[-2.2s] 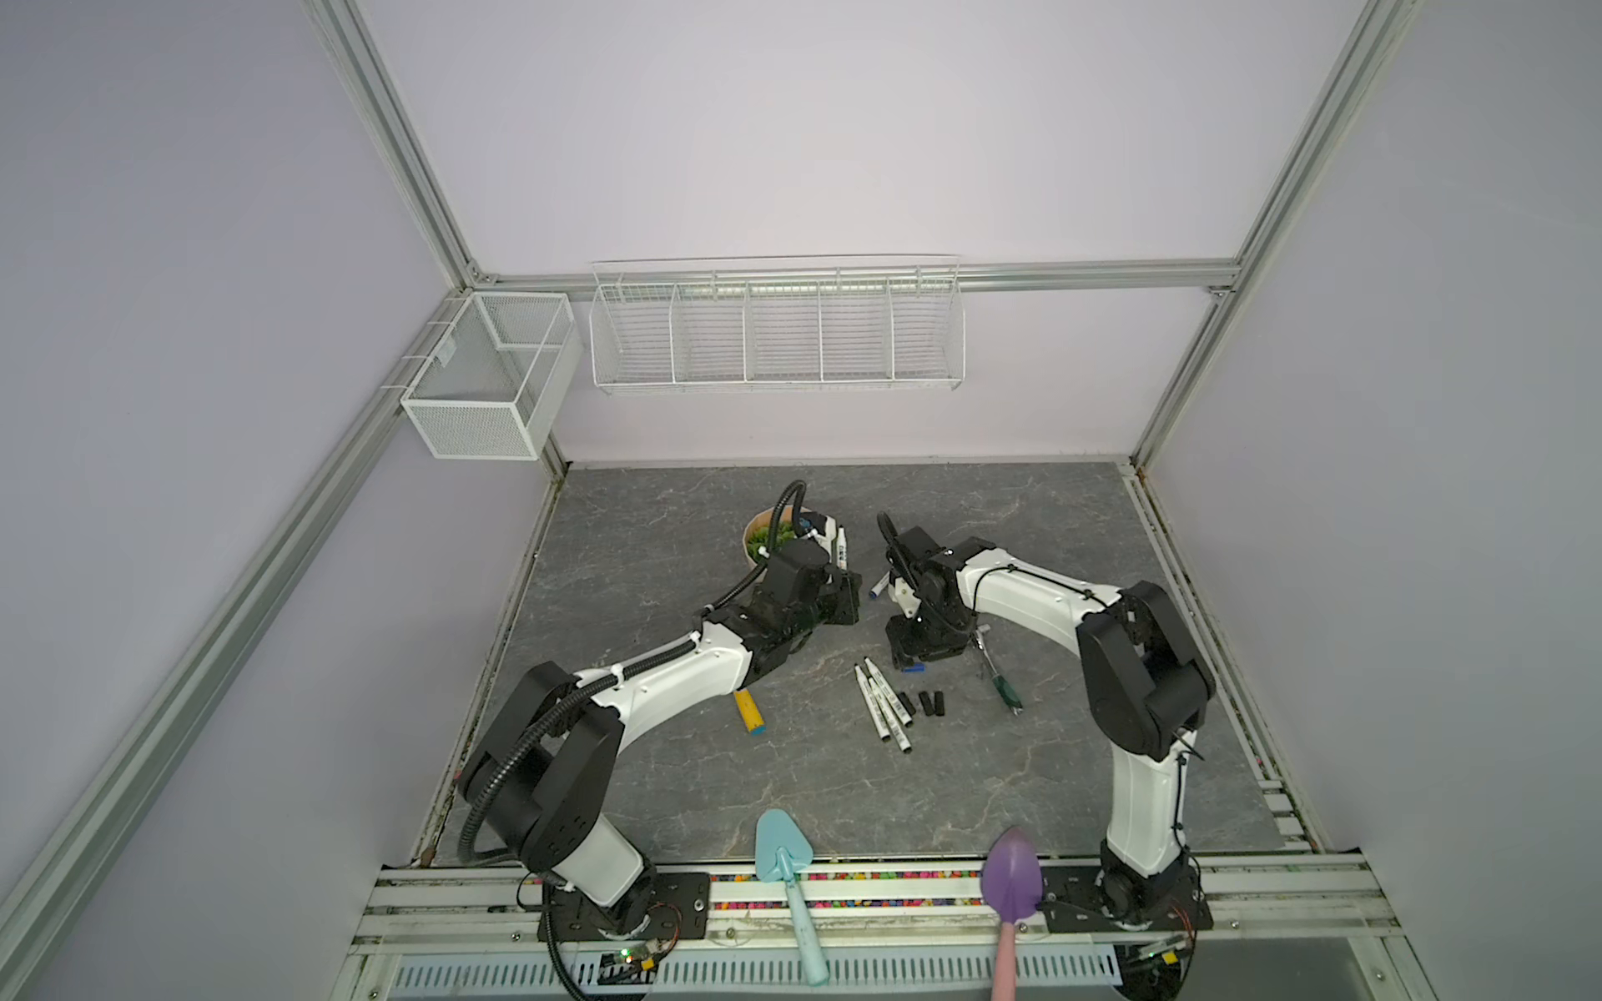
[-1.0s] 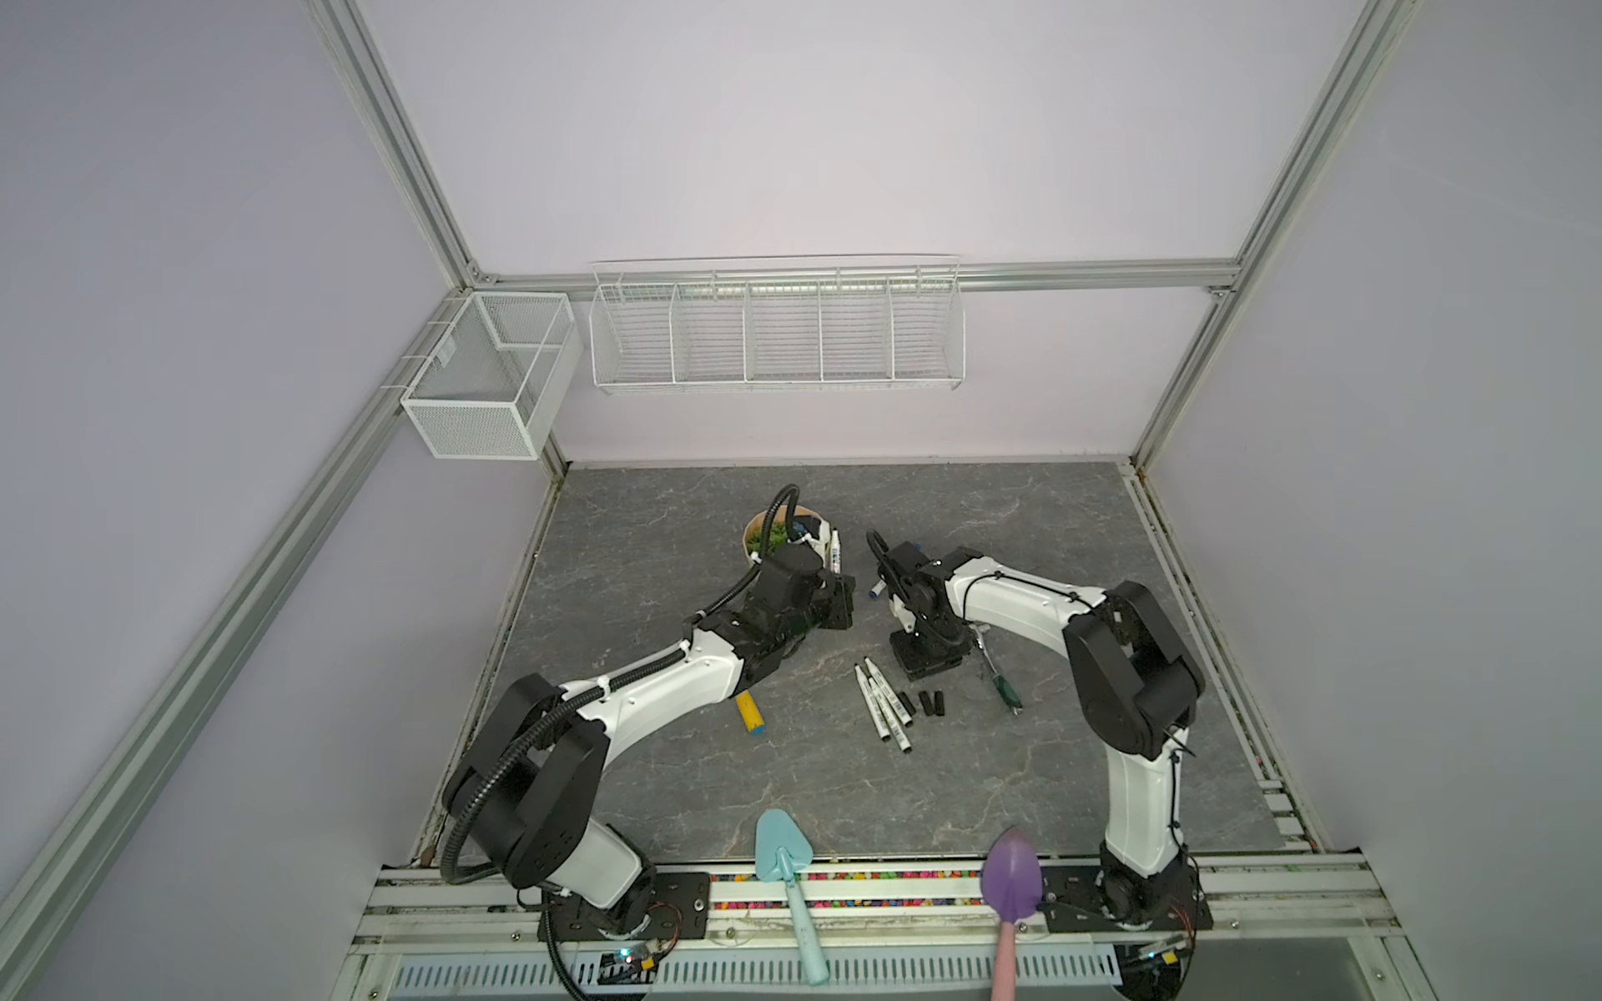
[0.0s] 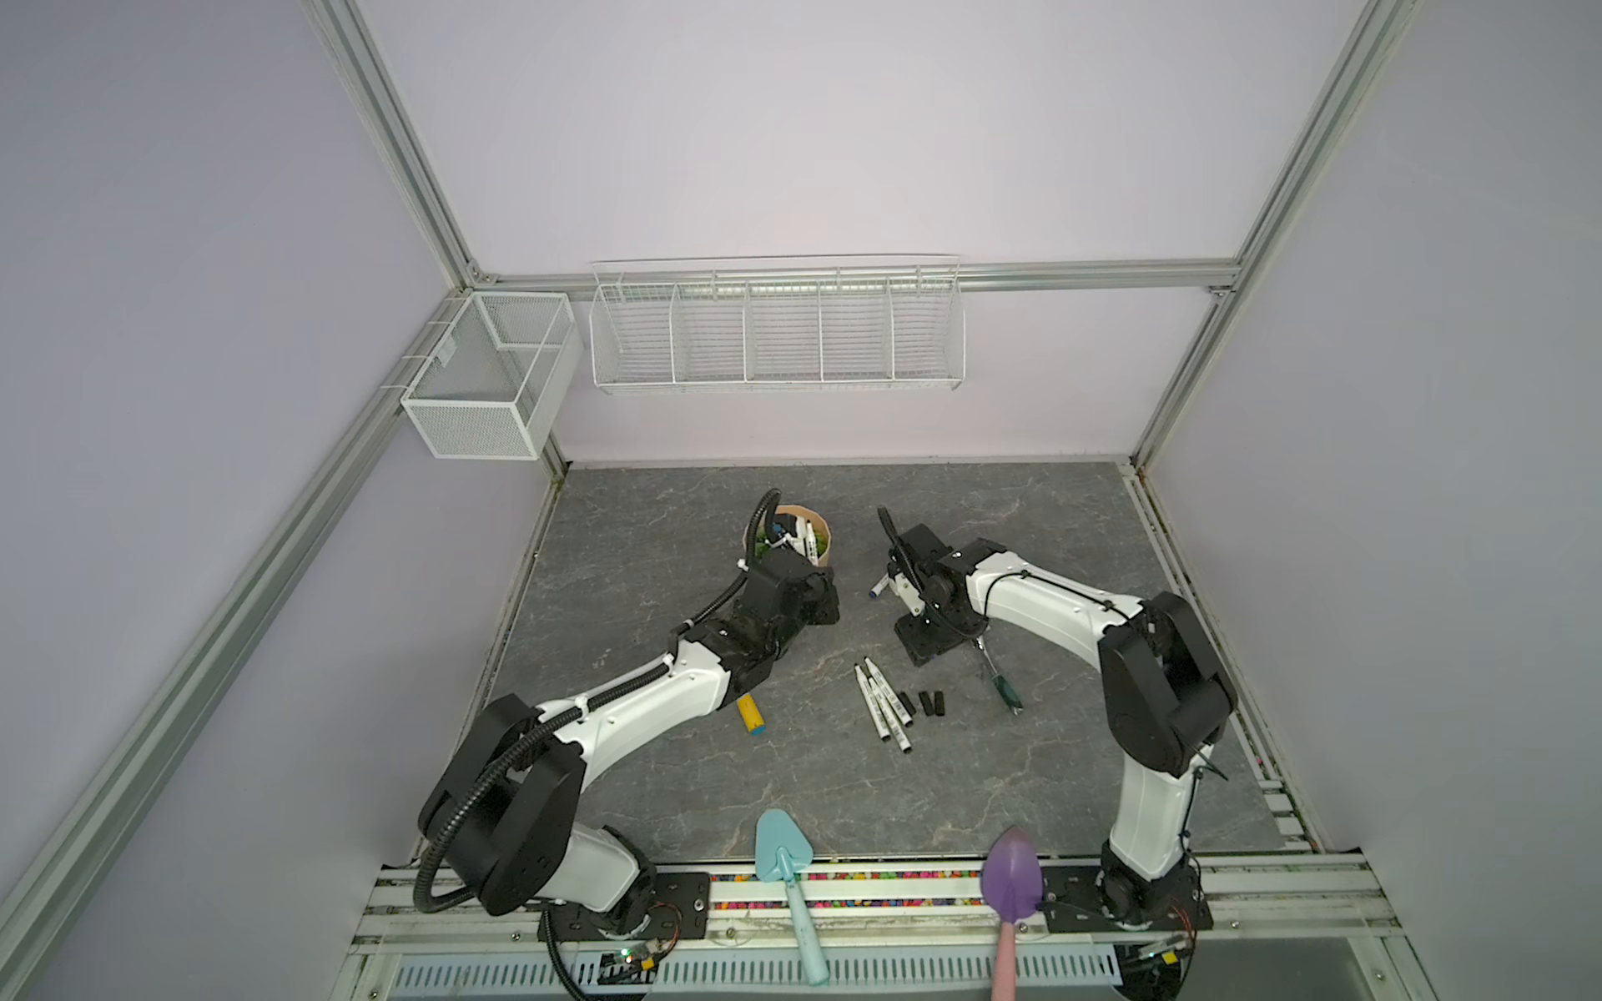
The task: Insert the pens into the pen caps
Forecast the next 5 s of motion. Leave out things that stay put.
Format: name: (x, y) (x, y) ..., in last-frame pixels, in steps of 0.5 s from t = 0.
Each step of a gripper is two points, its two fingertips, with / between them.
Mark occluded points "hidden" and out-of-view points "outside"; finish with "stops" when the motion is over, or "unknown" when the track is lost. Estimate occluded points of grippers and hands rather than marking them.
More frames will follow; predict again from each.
white marker pen with blue tip: (813, 551) (813, 551) (815, 551) (818, 553) (846, 566) (876, 579) (896, 588) stops
blue pen cap: hidden (921, 658) (925, 660) (935, 665) (928, 625) (919, 582) (913, 553) stops
left gripper: (809, 566)/(824, 566) (809, 566)/(824, 566) (810, 566)/(825, 566) (813, 568)/(828, 568) (839, 582)/(855, 585) (866, 598)/(882, 603) (884, 608)/(901, 615) (884, 608)/(901, 614) (887, 607)/(904, 613) (890, 604)/(910, 611) (891, 592)/(911, 600)
right gripper: (906, 653)/(924, 663) (909, 649)/(934, 651) (913, 654)/(936, 656) (925, 663)/(943, 663) (921, 621)/(935, 625) (915, 576)/(925, 585) (910, 544)/(918, 557) stops

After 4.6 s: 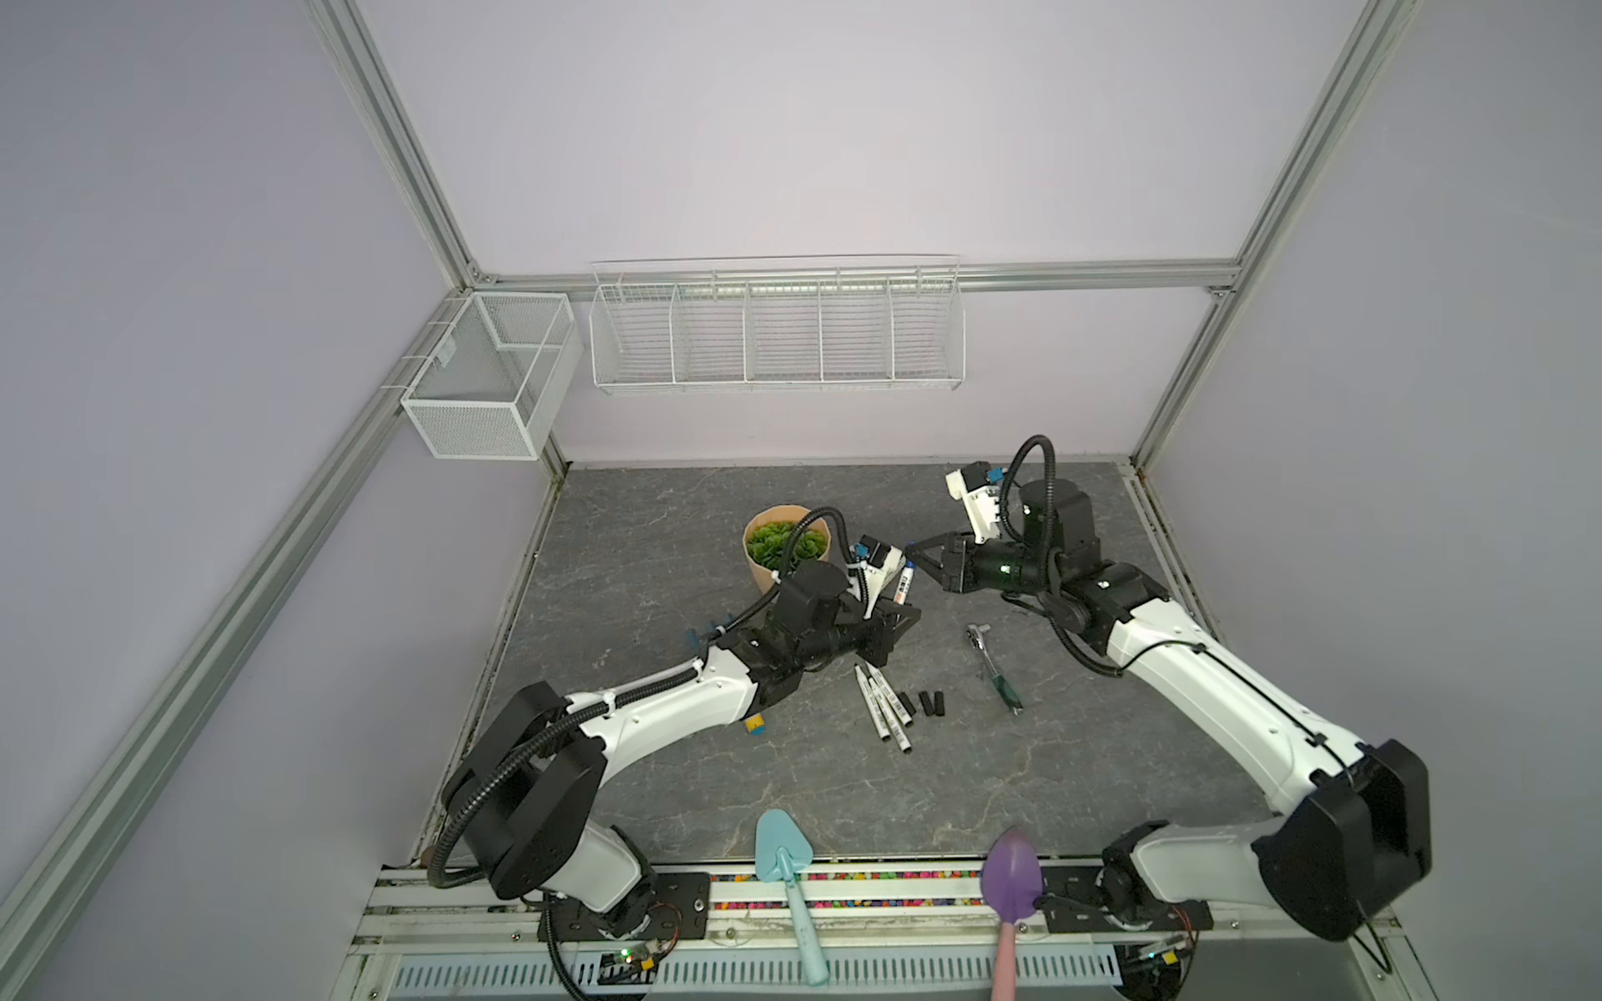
white marker pen with blue tip: (901, 591) (899, 581) (896, 576) (894, 572) (889, 556) (894, 563) (897, 557) (899, 542) stops
blue pen cap: (911, 561) (909, 548) (911, 546) (909, 542) (899, 528) (909, 531) (909, 523) (913, 504) (921, 515) (919, 505) (921, 519)
left gripper: (891, 603)/(911, 611) (891, 588)/(911, 596) (886, 581)/(906, 588) (884, 575)/(903, 582) (879, 561)/(896, 568) (886, 566)/(904, 573) (889, 562)/(907, 569) (891, 549)/(910, 555) stops
right gripper: (906, 551)/(914, 566) (906, 538)/(914, 553) (909, 538)/(916, 553) (917, 536)/(929, 541) (931, 523)/(954, 506) (879, 518)/(906, 541) (877, 510)/(906, 531) (884, 489)/(909, 514) (897, 503)/(921, 526) (903, 494)/(920, 517) (911, 507)/(924, 529)

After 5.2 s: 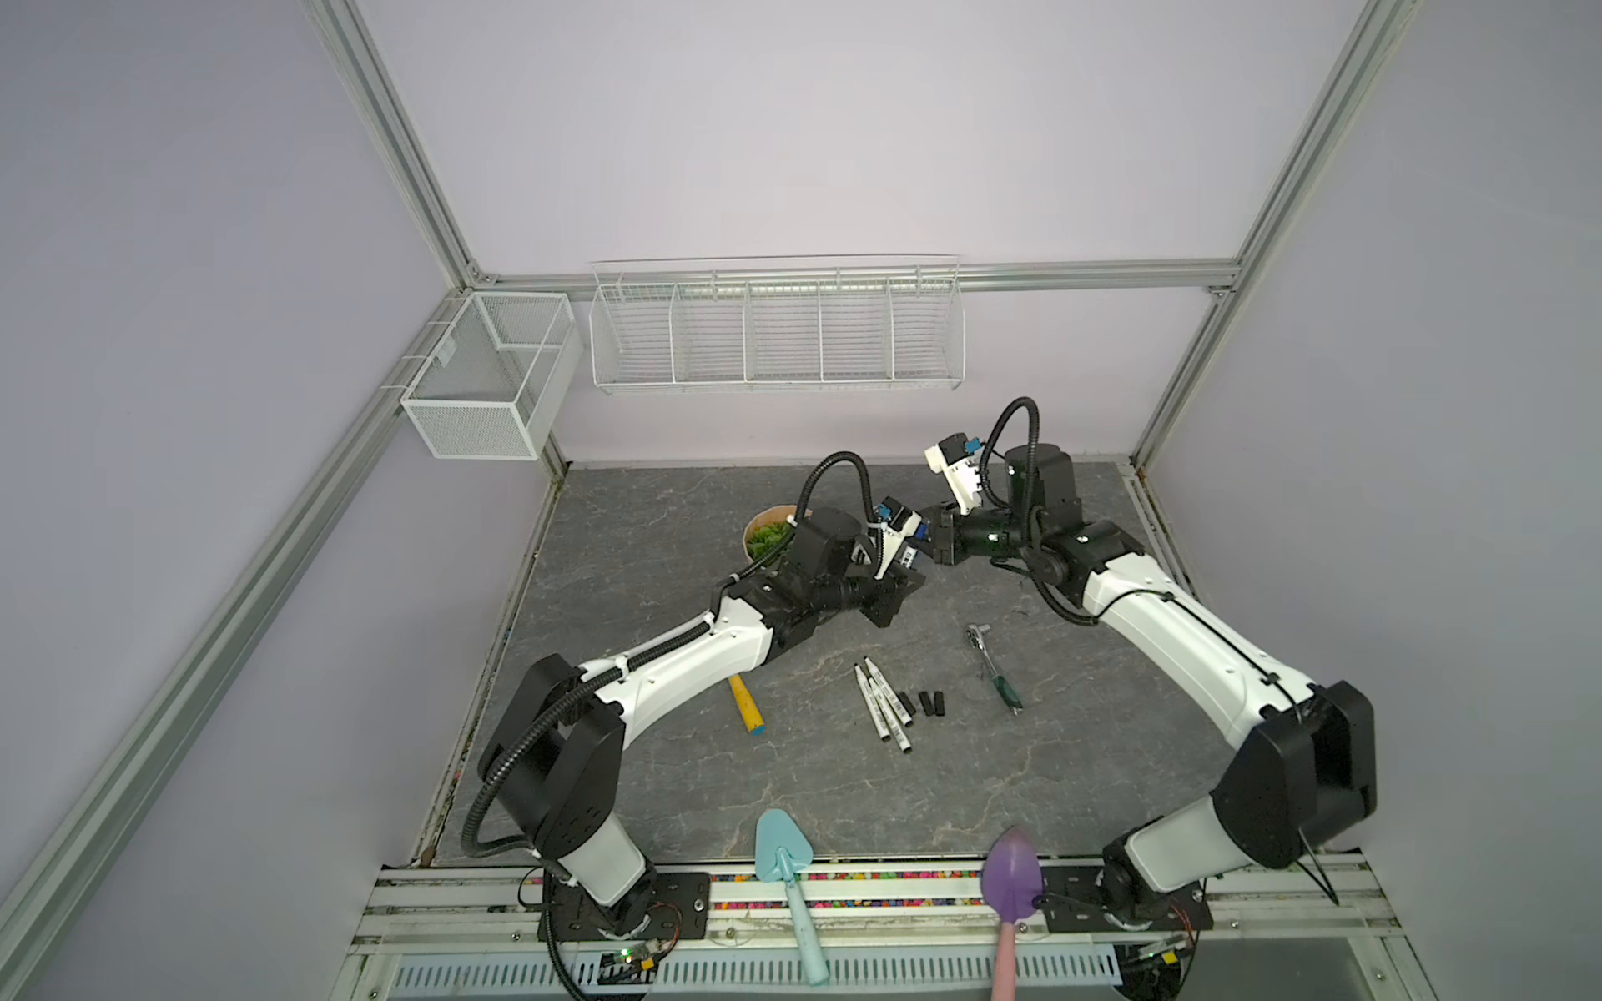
white marker pen with blue tip: (906, 556) (910, 553) (916, 548) (919, 556) (921, 563) (908, 544) (897, 524) (933, 563) (928, 583) (923, 603) (921, 608)
blue pen cap: (921, 528) (925, 528) (931, 528) (934, 532) (936, 536) (916, 513) (897, 490) (944, 536) (943, 555) (941, 575) (941, 581)
left gripper: (896, 566)/(914, 573) (899, 563)/(916, 570) (904, 558)/(921, 566) (909, 561)/(928, 570) (914, 563)/(934, 573) (902, 547)/(922, 554) (891, 531)/(911, 534) (923, 565)/(941, 573) (920, 580)/(938, 587) (917, 594)/(934, 602) (904, 631)/(922, 634)
right gripper: (914, 518)/(924, 538) (916, 518)/(926, 538) (921, 518)/(931, 538) (923, 522)/(933, 542) (924, 526)/(934, 546) (934, 534)/(943, 550) (955, 547)/(962, 557) (984, 556)/(989, 566) (984, 563)/(989, 571) stops

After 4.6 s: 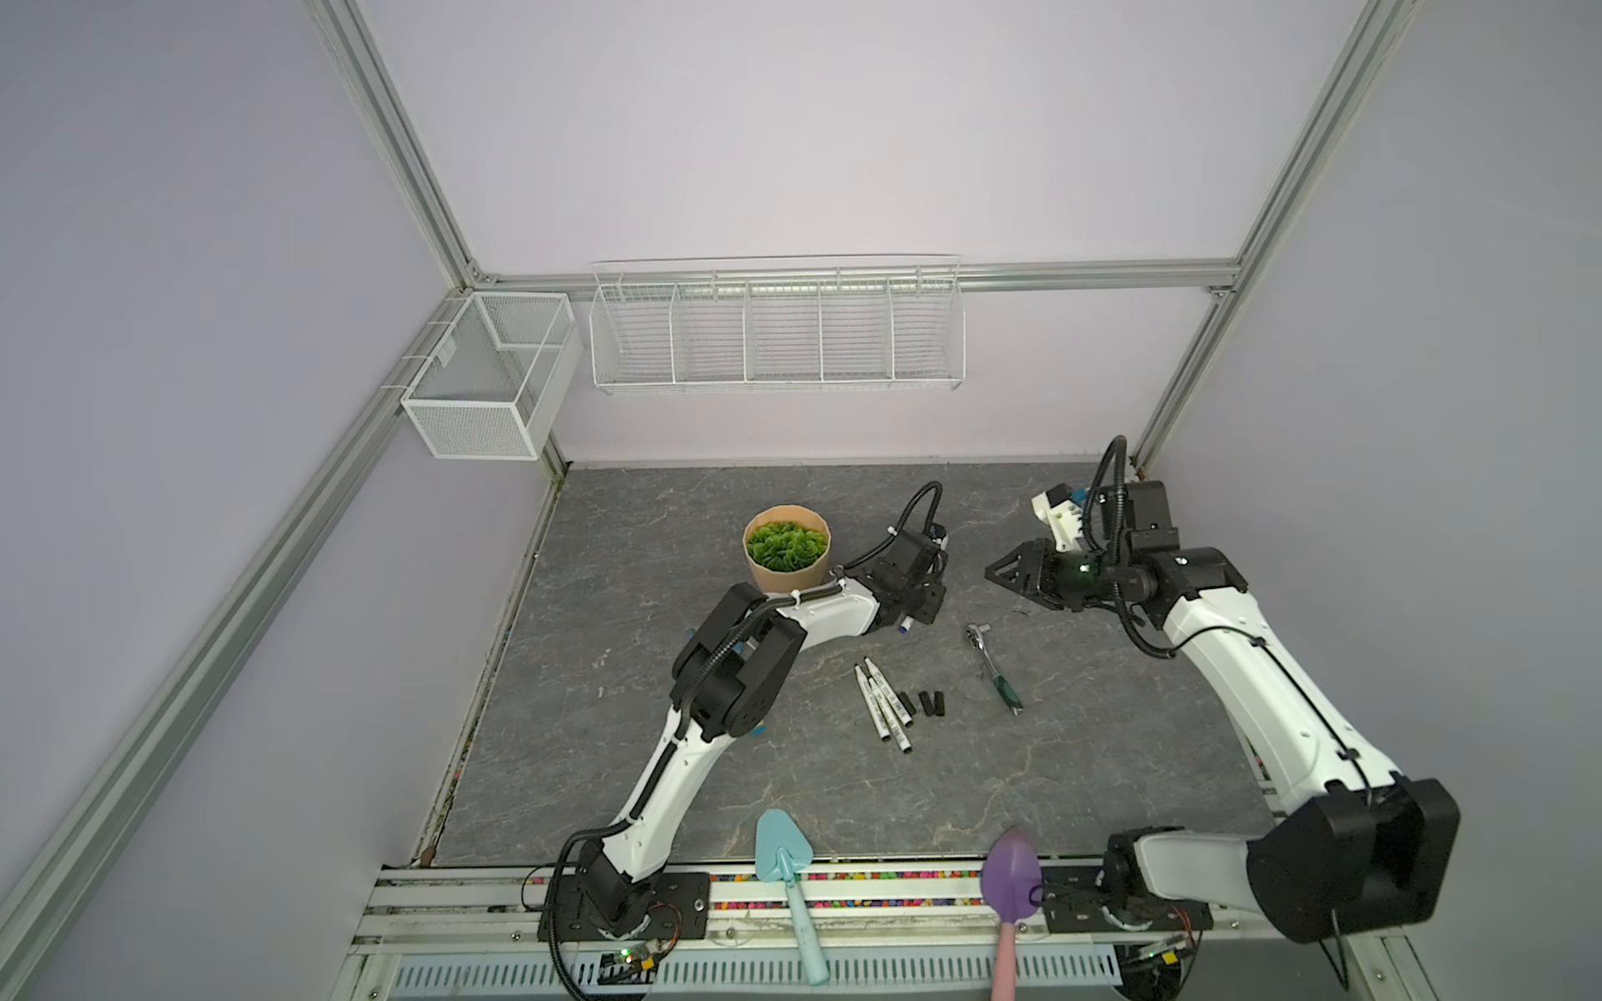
white marker pen with black tip: (871, 703) hidden hidden hidden hidden (846, 643) (874, 605) (894, 603) stops
left gripper: (916, 598)/(934, 606) (900, 642)/(918, 644) (883, 687)/(903, 683) (870, 715)/(890, 707) (865, 712)/(881, 706) (854, 673)/(869, 666) (865, 619)/(882, 622) (881, 611)/(899, 616) (888, 603)/(906, 610) stops
right gripper: (984, 571)/(989, 578) (984, 574)/(989, 582) (984, 578)/(989, 586) (984, 582)/(989, 590) (984, 583)/(989, 591) (976, 585)/(983, 593) (918, 574)/(925, 583) (889, 568)/(899, 578) (894, 563)/(904, 576) (896, 564)/(906, 577) (908, 590)/(917, 602)

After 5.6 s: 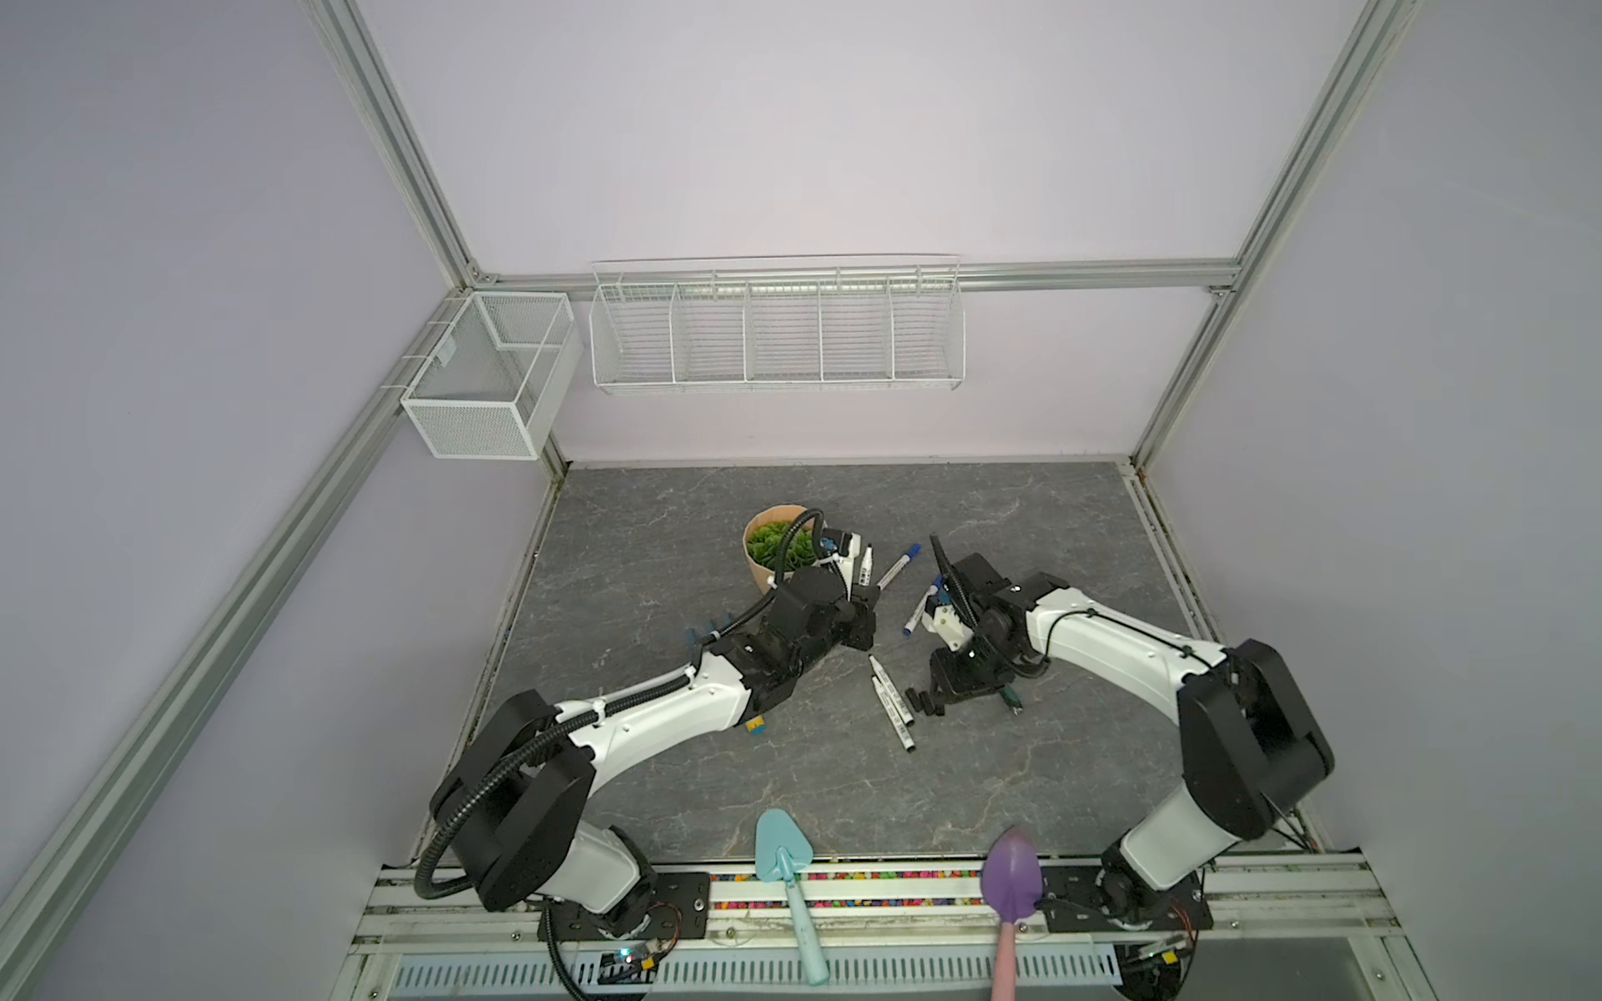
white marker pen with black tip: (866, 573) (861, 578) (866, 583) (890, 596) (909, 606) (909, 606) (909, 606) (912, 586) stops
black pen cap: (939, 703) (939, 703) (951, 701) (941, 620) (934, 556) (929, 568) (926, 576) (926, 552) (926, 543) (931, 547) (937, 551)
left gripper: (859, 588)/(876, 591) (854, 593)/(871, 596) (859, 596)/(876, 598) (878, 614)/(897, 619) (894, 628)/(914, 636) (894, 626)/(914, 633) (894, 626)/(914, 633) (901, 595)/(921, 603) stops
right gripper: (929, 696)/(946, 701) (931, 693)/(951, 698) (941, 696)/(959, 696) (936, 615)/(946, 621) (931, 551)/(936, 561) (926, 561)/(931, 573) (924, 571)/(929, 581) (924, 544)/(929, 557) (924, 531)/(929, 548) (936, 545)/(952, 537) (925, 542)/(946, 550)

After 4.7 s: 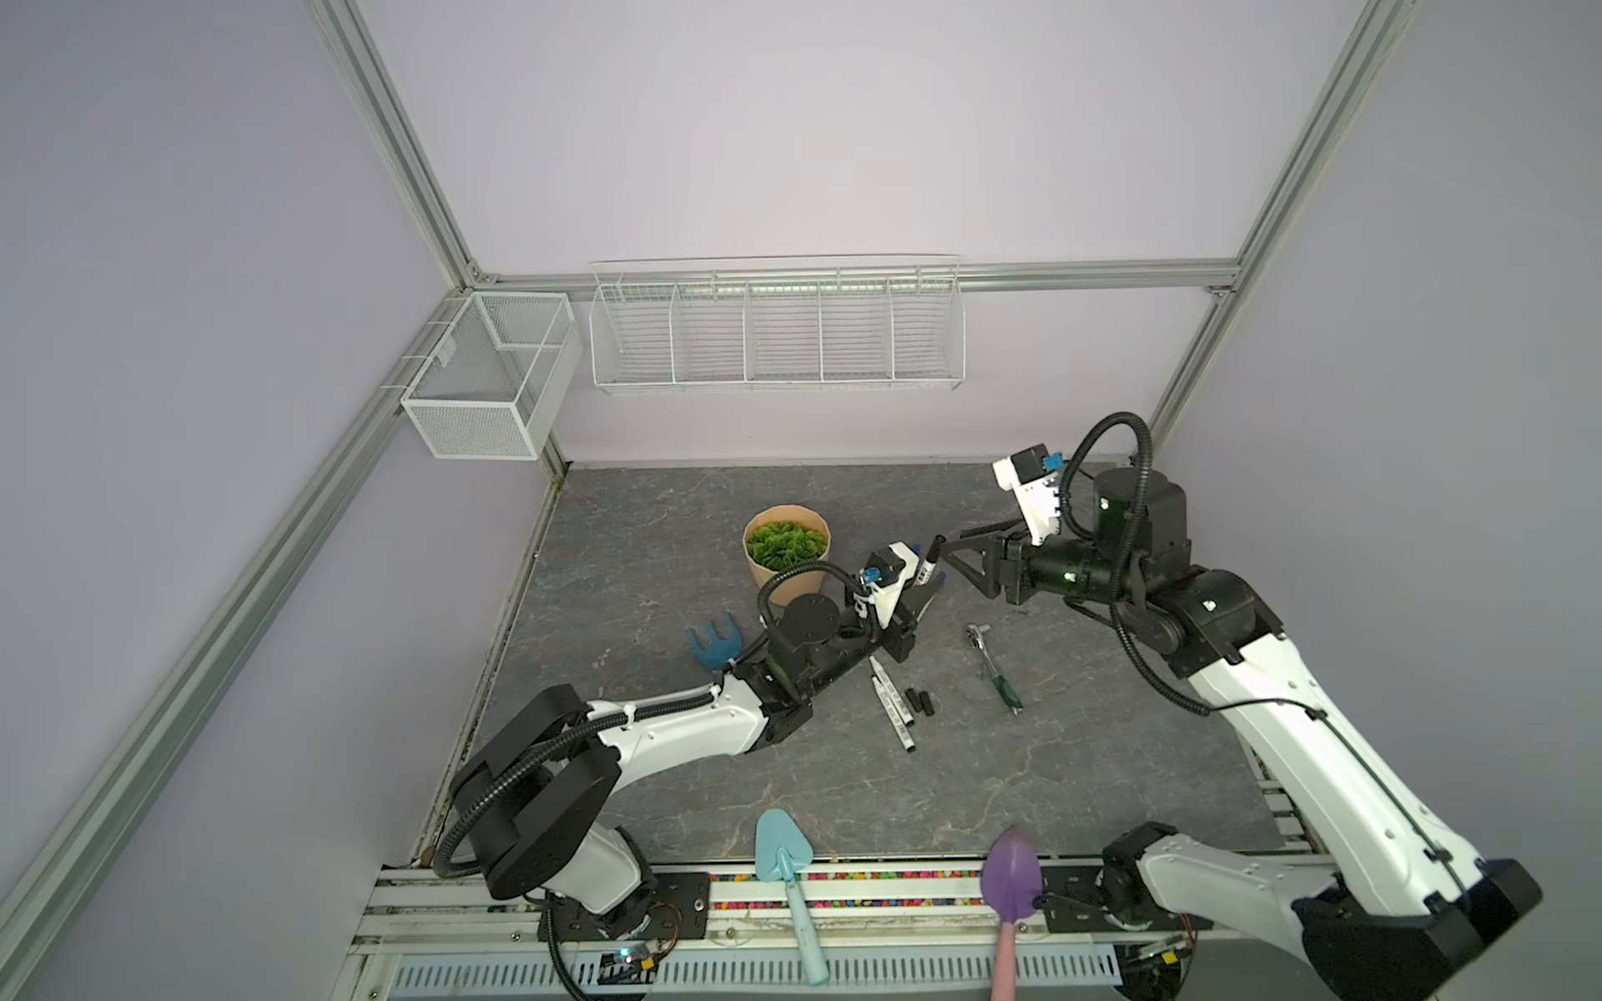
white marker pen with black tip: (919, 581) (924, 583) (916, 563) (931, 548) (924, 538) (916, 544) (910, 552) (921, 538) (919, 563) (900, 560) (870, 543)
black pen cap: (934, 548) (939, 553) (929, 531) (951, 523) (939, 511) (930, 517) (925, 527) (936, 515) (936, 537) (914, 531) (877, 510)
left gripper: (909, 586)/(929, 593) (911, 588)/(931, 596) (909, 566)/(926, 573) (919, 551)/(939, 558) (914, 543)/(934, 551) (906, 550)/(925, 557) (899, 560)/(917, 567) (909, 547)/(926, 554) (909, 566)/(926, 573) (891, 562)/(909, 569) (863, 546)/(881, 551)
right gripper: (941, 551)/(961, 533) (914, 536)/(936, 561) (904, 511)/(926, 536) (936, 503)/(954, 528) (919, 493)/(939, 518) (913, 504)/(930, 526) (915, 522)/(925, 541) (926, 514)/(937, 535) (926, 521)/(940, 542) (940, 536)/(952, 553) (961, 556)/(969, 566)

